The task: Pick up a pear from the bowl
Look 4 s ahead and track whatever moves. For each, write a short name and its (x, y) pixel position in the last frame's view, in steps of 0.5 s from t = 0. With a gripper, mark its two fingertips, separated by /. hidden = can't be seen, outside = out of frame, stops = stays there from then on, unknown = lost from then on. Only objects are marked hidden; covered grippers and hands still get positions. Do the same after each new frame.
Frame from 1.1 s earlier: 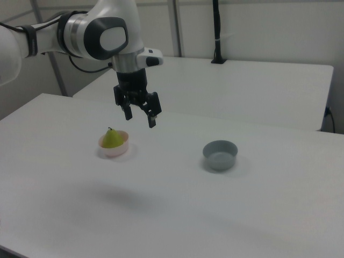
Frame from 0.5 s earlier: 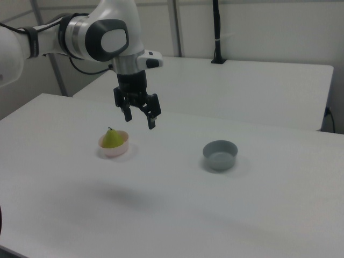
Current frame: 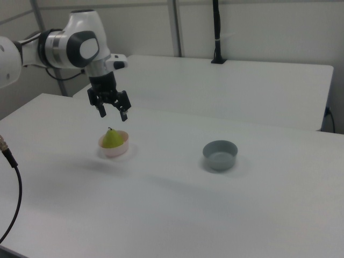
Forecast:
green pear: (112, 140) (113, 140) (113, 139) (115, 140) (133, 143) (151, 146) (164, 152) (166, 161) (166, 162)
gripper: (125, 120)/(105, 117) (117, 132)/(100, 129) (118, 141)/(104, 138) (119, 136)/(106, 134) (127, 118)/(114, 116) (168, 131)/(153, 128) (171, 155)/(156, 151) (174, 160)/(157, 157) (170, 130)/(149, 126)

